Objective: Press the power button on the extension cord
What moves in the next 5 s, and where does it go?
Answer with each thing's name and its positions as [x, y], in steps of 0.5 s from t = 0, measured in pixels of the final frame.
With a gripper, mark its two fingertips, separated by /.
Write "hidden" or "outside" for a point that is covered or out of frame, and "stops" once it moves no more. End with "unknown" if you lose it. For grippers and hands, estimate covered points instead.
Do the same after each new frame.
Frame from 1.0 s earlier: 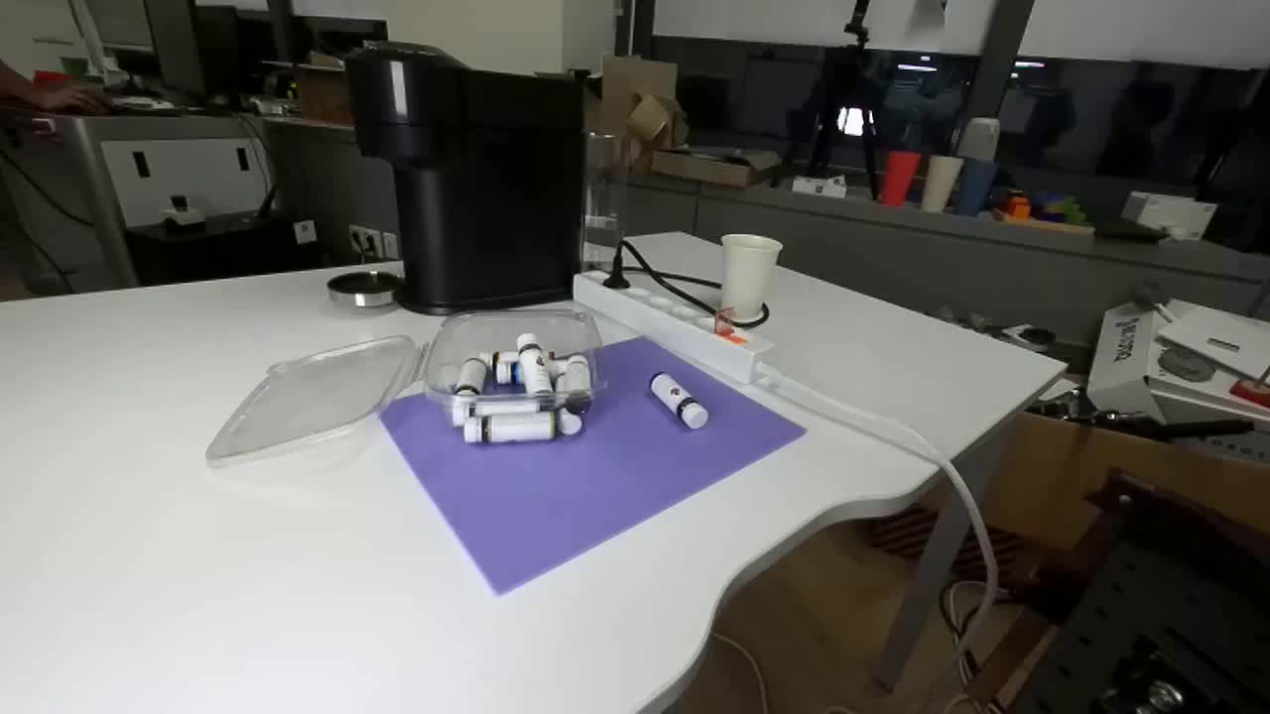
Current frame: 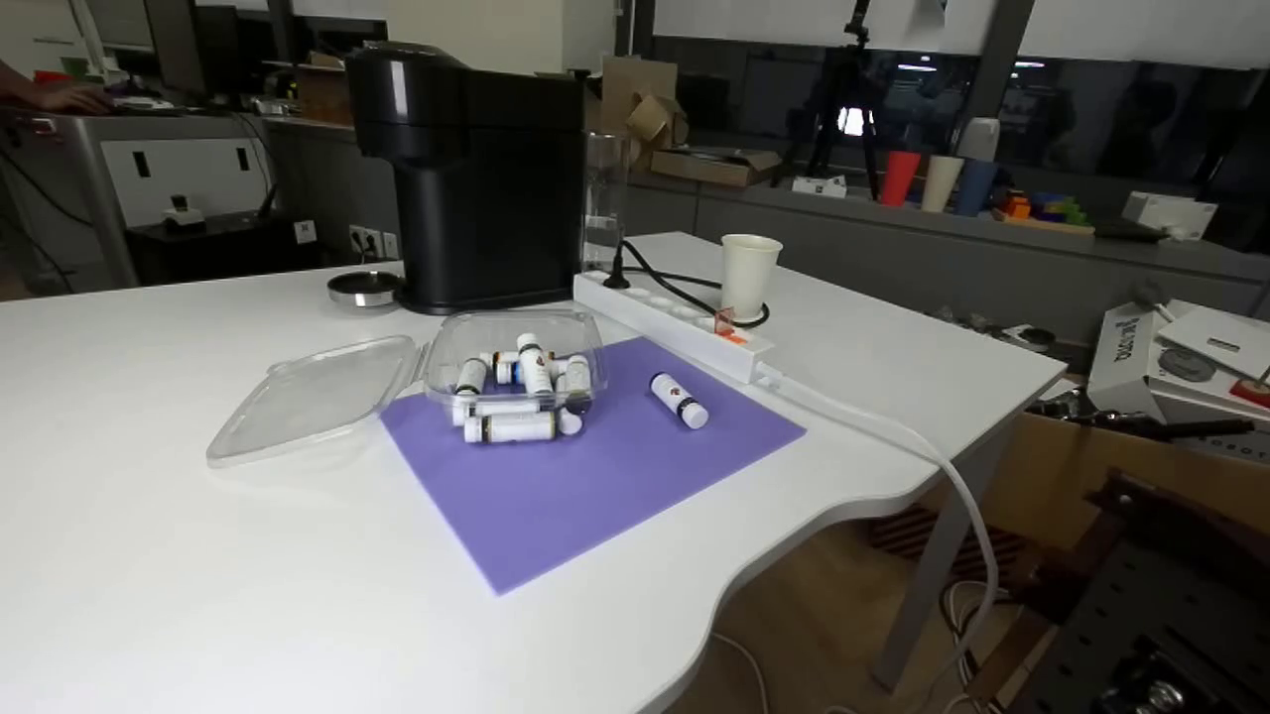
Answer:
gripper: outside outside [794, 79]/[747, 72] [781, 161]/[773, 161] [780, 192]/[780, 192] [779, 194]/[779, 194] [775, 218]/[774, 218] [778, 271]/[778, 271] [766, 291]/[766, 291] [755, 310]/[755, 310] [749, 317]/[749, 317]

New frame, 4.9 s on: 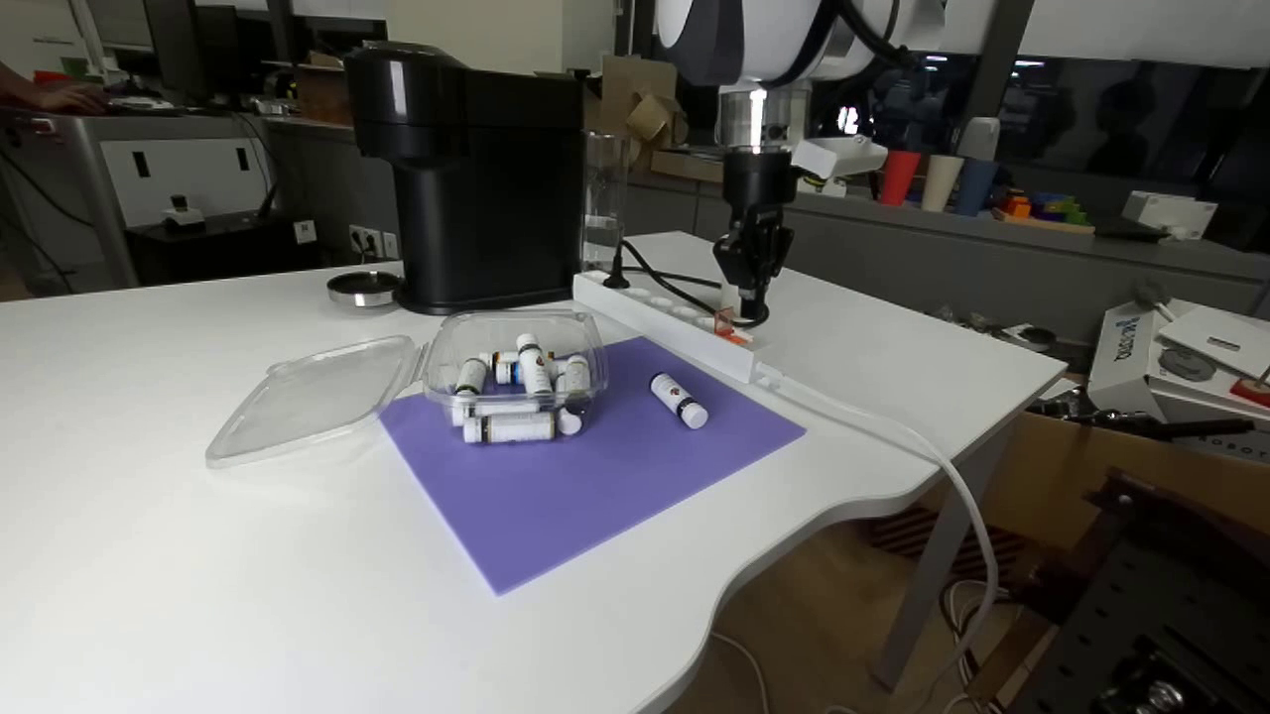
gripper: [752, 316]/[752, 316] [740, 317]/[739, 318] [734, 307]/[733, 307] [734, 311]/[734, 311] [736, 322]/[735, 322] [743, 335]/[743, 335] [744, 334]/[744, 334] [737, 332]/[737, 332] [736, 333]/[736, 334] stops

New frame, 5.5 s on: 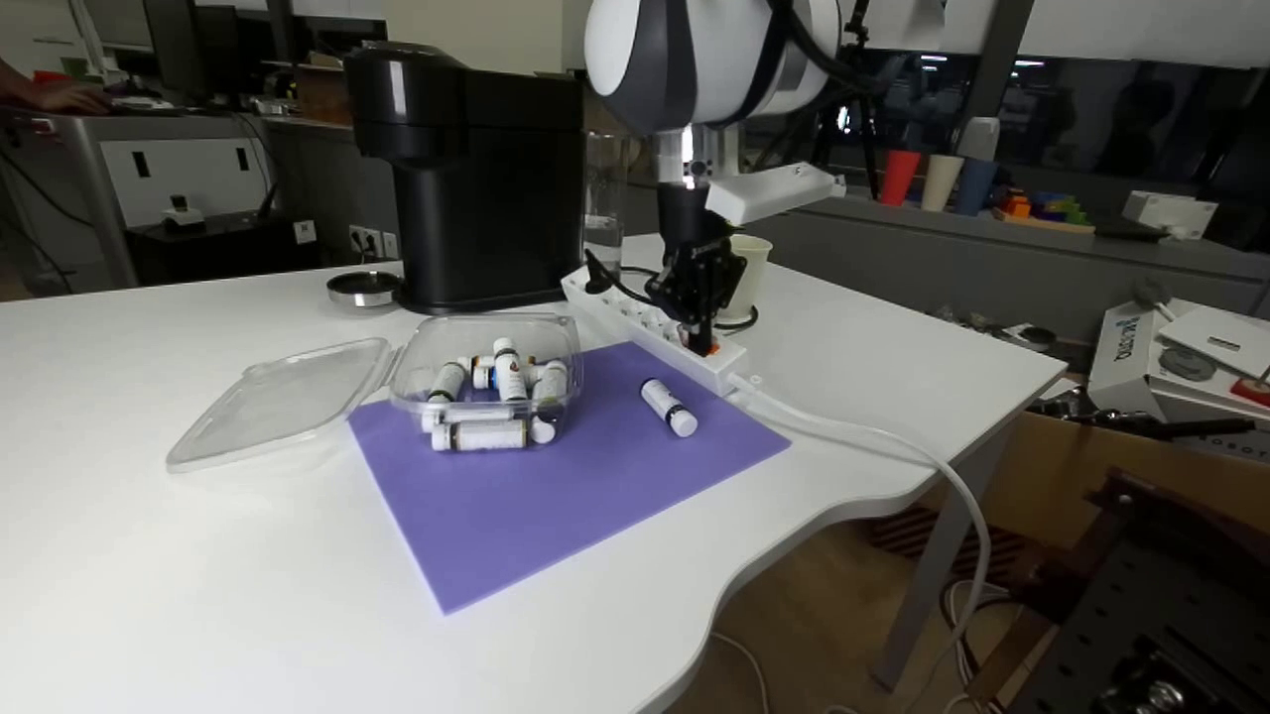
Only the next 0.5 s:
gripper: [700, 348]/[700, 349] [674, 340]/[673, 340]

